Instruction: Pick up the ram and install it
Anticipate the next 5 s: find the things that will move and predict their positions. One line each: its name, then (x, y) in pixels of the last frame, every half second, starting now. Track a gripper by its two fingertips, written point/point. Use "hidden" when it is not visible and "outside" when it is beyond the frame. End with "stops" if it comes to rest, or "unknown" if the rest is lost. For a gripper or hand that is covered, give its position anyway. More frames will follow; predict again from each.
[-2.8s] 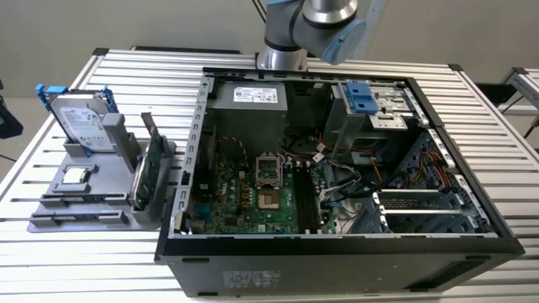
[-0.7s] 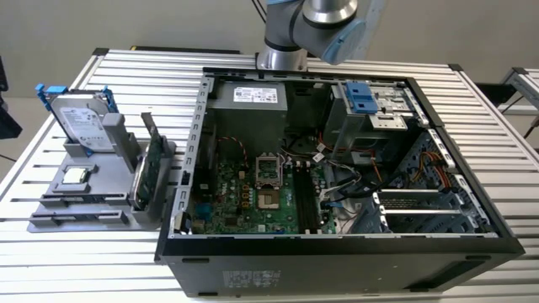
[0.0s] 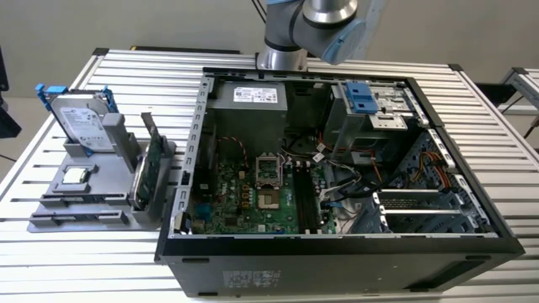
gripper: (9, 135)/(9, 135) (9, 135)/(9, 135) (8, 135)/(8, 135) (8, 135)/(8, 135) (8, 135)/(8, 135) (8, 135)/(8, 135) (8, 135)/(8, 135) outside/(24, 103) stops

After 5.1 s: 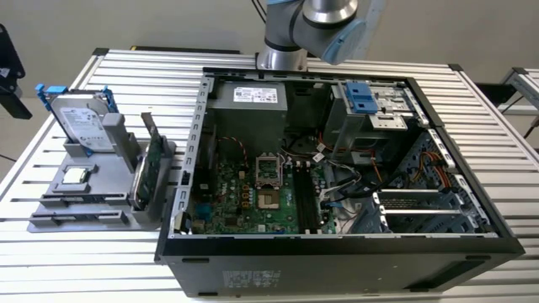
gripper: outside/(25, 103) outside/(25, 103) outside/(23, 104) outside/(23, 104) outside/(23, 105) outside/(24, 105) outside/(26, 108) outside/(28, 111) outside/(30, 113) outside/(31, 115) outside/(33, 117)

